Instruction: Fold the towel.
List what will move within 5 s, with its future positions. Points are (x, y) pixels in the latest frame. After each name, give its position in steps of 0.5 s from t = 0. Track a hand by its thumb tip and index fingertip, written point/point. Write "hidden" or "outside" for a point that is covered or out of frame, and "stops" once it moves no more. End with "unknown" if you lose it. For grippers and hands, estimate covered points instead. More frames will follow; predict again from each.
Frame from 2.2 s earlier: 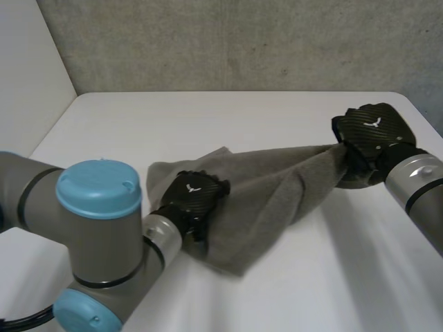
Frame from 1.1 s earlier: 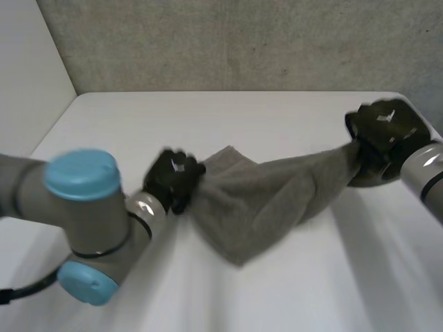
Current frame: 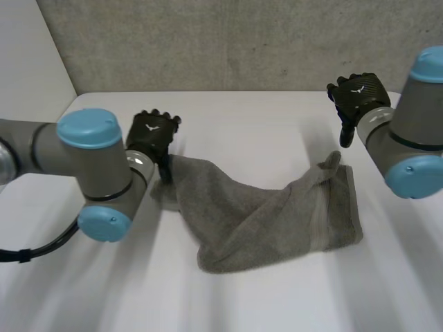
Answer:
gray towel: (263, 216) (263, 216) (266, 206) (273, 188) (282, 168) (291, 149) (256, 100) (246, 102) (261, 182) (257, 189) (255, 187)
left hand: (167, 181)/(179, 122) (153, 214)/(170, 172) (158, 211)/(175, 175) (160, 178)/(174, 144) (159, 141)/(171, 108) (159, 104)/(168, 73) (107, 38)/(117, 17) (87, 49)/(98, 38) (111, 119)/(122, 102) (126, 132)/(134, 114) (128, 137)/(135, 120)
right hand: (345, 145)/(330, 90) (308, 259)/(278, 217) (302, 268)/(268, 227) (326, 214)/(295, 176) (355, 154)/(329, 119) (384, 93)/(363, 62) (406, 42)/(385, 26) (381, 85)/(360, 77) (351, 210)/(320, 178) (341, 228)/(308, 178) (333, 261)/(304, 214)

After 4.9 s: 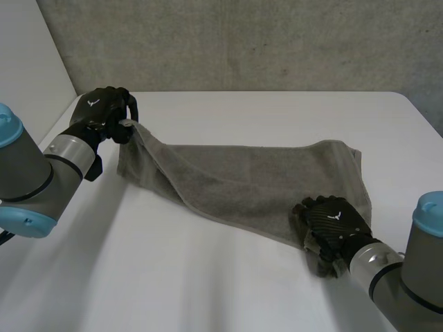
gray towel: (256, 188) (253, 183) (248, 153) (250, 116) (253, 122) (253, 153) (253, 183) (252, 194) (251, 190) stops
left hand: (128, 137)/(135, 120) (126, 136)/(134, 119) (93, 100)/(105, 81) (81, 62)/(92, 40) (91, 77)/(98, 53) (96, 117)/(102, 94) (102, 157)/(107, 134) (110, 169)/(111, 136) (119, 160)/(114, 112) (128, 161)/(123, 99) (135, 192)/(146, 126)
right hand: (327, 266)/(296, 216) (356, 239)/(336, 205) (402, 170)/(378, 143) (418, 67)/(402, 44) (405, 59)/(391, 37) (391, 108)/(374, 87) (378, 157)/(356, 137) (370, 170)/(348, 142) (367, 159)/(346, 116) (367, 164)/(347, 111) (382, 217)/(362, 173)

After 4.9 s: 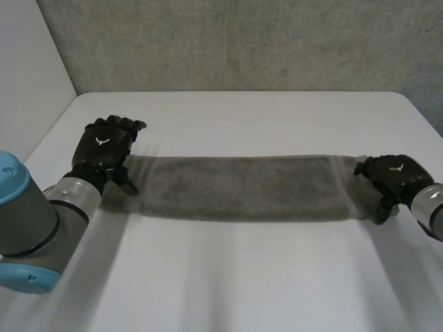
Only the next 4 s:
gray towel: (251, 187) (260, 187) (287, 194) (253, 196) (251, 197) (241, 196) (225, 197) (226, 201) (226, 201)
left hand: (134, 192)/(145, 125) (138, 196)/(149, 129) (142, 181)/(150, 111) (163, 169)/(171, 94) (184, 173)/(196, 96) (179, 171)/(189, 94) (163, 151)/(165, 71) (175, 158)/(175, 81) (224, 216)/(233, 149)
right hand: (378, 221)/(356, 172) (400, 203)/(385, 176) (347, 180)/(341, 157) (249, 198)/(228, 167) (322, 207)/(293, 166) (283, 228)/(265, 200) (203, 220)/(186, 195) (252, 207)/(218, 156) (284, 201)/(267, 141)

